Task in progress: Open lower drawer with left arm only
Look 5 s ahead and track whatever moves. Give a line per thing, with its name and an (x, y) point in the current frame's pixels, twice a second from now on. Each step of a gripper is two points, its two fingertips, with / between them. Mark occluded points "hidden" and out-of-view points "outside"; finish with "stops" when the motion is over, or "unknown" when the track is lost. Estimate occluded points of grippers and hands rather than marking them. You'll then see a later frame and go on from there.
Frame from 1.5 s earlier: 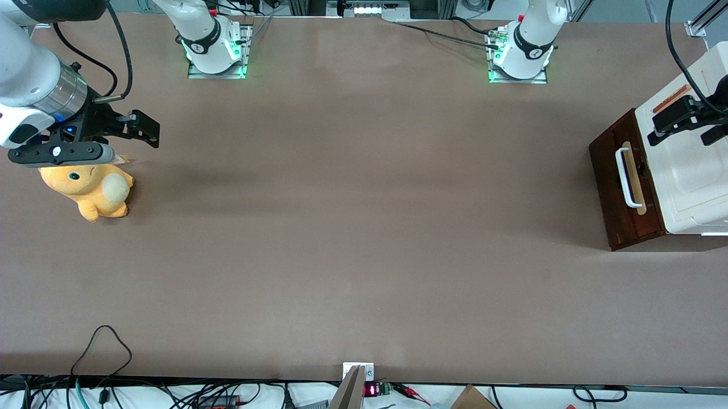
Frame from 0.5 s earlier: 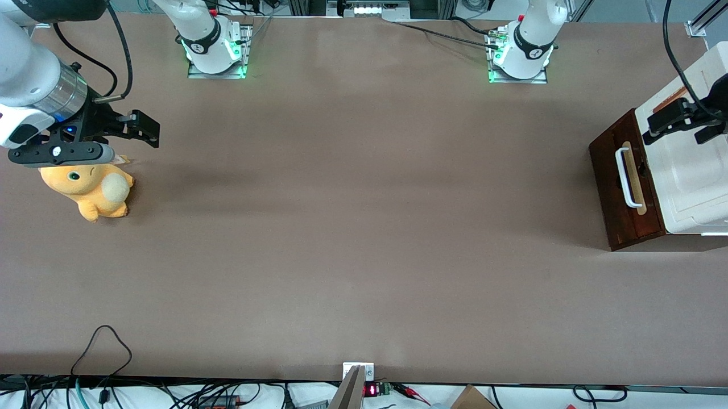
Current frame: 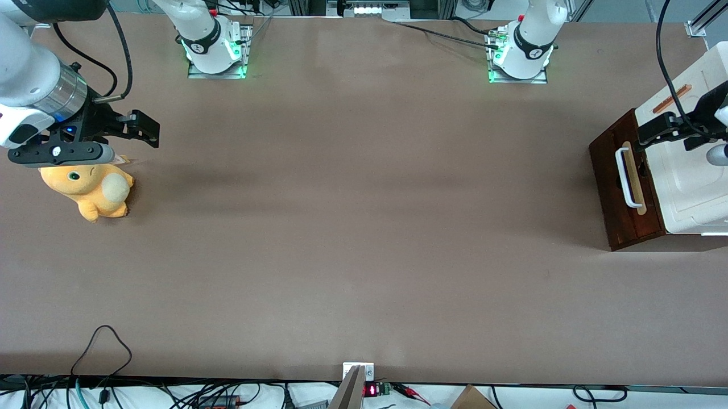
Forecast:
gripper: (637, 147)/(685, 146) (637, 154)/(687, 151) (621, 162)/(672, 158) (614, 171)/(664, 165) (609, 177)/(654, 170) (598, 184)/(635, 175) (600, 192)/(631, 181) (613, 192)/(641, 181) (618, 187)/(644, 177) (624, 184)/(644, 177) (629, 182)/(643, 177)

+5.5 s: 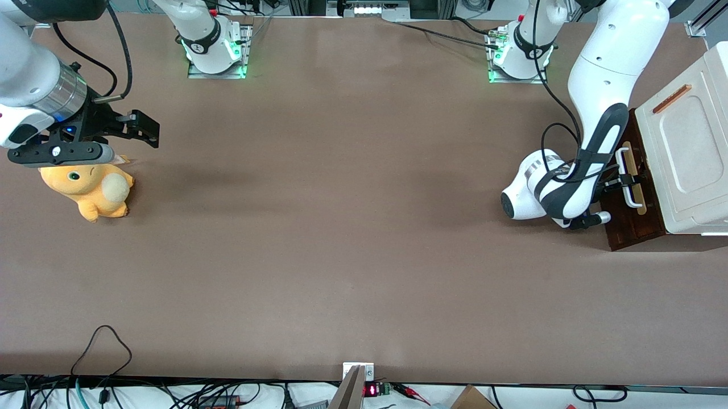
wooden drawer with white handle: (667, 177) (667, 177) (667, 177) (666, 177) (662, 177) (655, 177) (645, 178) (633, 178) (619, 178) stops
gripper: (632, 181)/(642, 178) (634, 181)/(639, 179) (634, 181)/(639, 179) (633, 182)/(638, 180) (630, 183)/(634, 180) (622, 183)/(627, 181) (613, 184)/(617, 182) (599, 185)/(603, 183) (585, 186)/(589, 184) (580, 186)/(584, 183) (572, 187)/(586, 181)

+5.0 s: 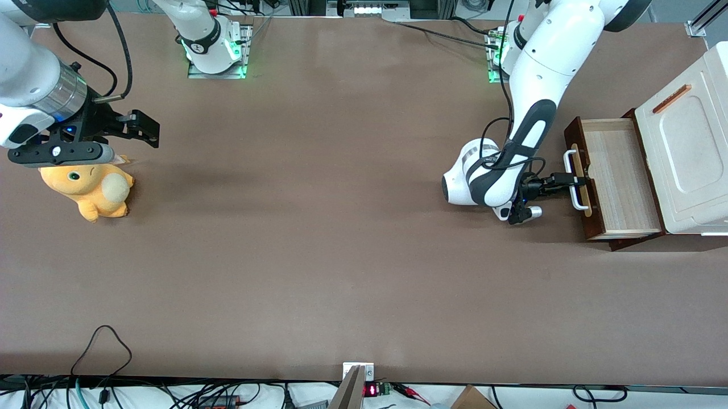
gripper: (572, 188)/(586, 181) (560, 189)/(578, 180) (533, 192)/(556, 180) (516, 195)/(547, 181) (534, 197)/(573, 182) (558, 196)/(599, 182) (587, 183)/(632, 175) (617, 159)/(667, 154) (628, 134)/(677, 131) (627, 122)/(675, 118) (628, 121)/(676, 117)

